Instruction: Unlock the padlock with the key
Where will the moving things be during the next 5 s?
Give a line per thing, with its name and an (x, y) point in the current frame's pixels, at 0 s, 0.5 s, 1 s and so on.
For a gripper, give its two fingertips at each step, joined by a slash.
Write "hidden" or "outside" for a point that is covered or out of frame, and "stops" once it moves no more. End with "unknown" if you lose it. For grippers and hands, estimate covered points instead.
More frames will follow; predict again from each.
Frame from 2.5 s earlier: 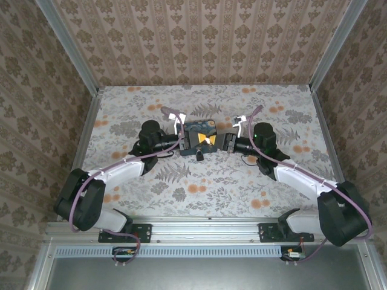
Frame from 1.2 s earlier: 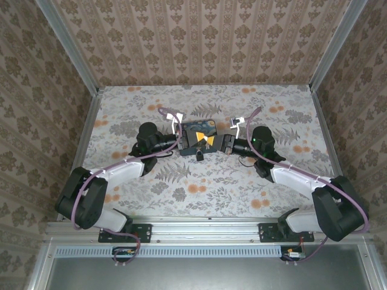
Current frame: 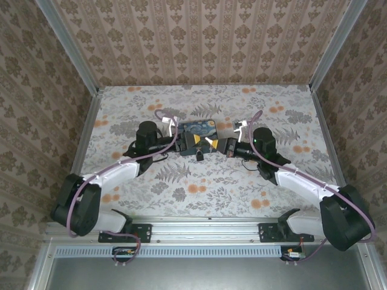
dark blue tin box: (197, 138) (197, 138) (197, 138) (197, 138) (199, 137) (197, 140) (195, 142) (197, 144) (200, 149) stops
small black padlock: (200, 155) hidden hidden hidden hidden hidden hidden (195, 150) (199, 150) (202, 146) (202, 145)
small silver key: (208, 141) (221, 142) (229, 143) (228, 144) (227, 149) (230, 147) (233, 146) (232, 147) (232, 146) (232, 146) (229, 152)
robot's left gripper: (195, 139)/(199, 139) (187, 163)/(200, 163) (192, 157)/(204, 157) (195, 157)/(205, 156) (199, 158)/(206, 158) (198, 161)/(204, 161) (192, 156)/(198, 156) (191, 157)/(197, 156) (199, 157)/(204, 155) (198, 150)/(208, 147) (189, 129)/(199, 131)
robot's right gripper: (213, 143)/(213, 143) (224, 143)/(224, 143) (233, 144)/(233, 144) (231, 145)/(231, 145) (231, 149)/(231, 149) (233, 150)/(233, 150) (236, 146)/(236, 146) (236, 148)/(236, 148) (235, 146)/(235, 146) (235, 146)/(235, 146) (231, 150)/(231, 150)

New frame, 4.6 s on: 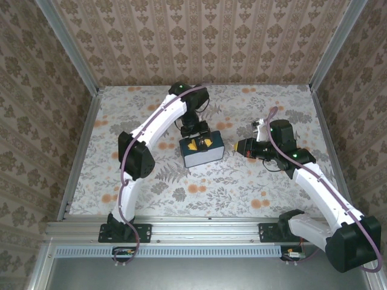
small silver key: (232, 146) (228, 153) (230, 156) (230, 158) (231, 159) (230, 159) (229, 158) (229, 158) (224, 159) (218, 157) (215, 155)
robot's left gripper: (197, 149)/(207, 146) (186, 126)/(197, 130) (191, 135)/(192, 150) (202, 138)/(196, 152) (208, 138)/(200, 150) (209, 144)/(201, 153) (211, 144)/(203, 154) (211, 146)/(203, 155) (210, 148)/(206, 153) stops
robot's right gripper: (235, 146)/(235, 146) (230, 152)/(230, 152) (231, 156)/(231, 156) (232, 158)/(232, 158) (233, 159)/(233, 159) (232, 160)/(232, 160) (231, 158)/(231, 158) (231, 158)/(231, 158) (228, 158)/(228, 158) (220, 156)/(220, 156) (217, 154)/(217, 154)

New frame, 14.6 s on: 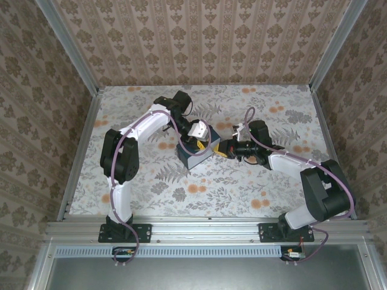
robot's right gripper: (214, 150)/(214, 150) (214, 150)/(214, 150) (214, 149)/(214, 149) (214, 149)/(214, 149) (214, 149)/(214, 149) (213, 148)/(213, 148) (211, 147)/(211, 147) (212, 144)/(212, 144) stops

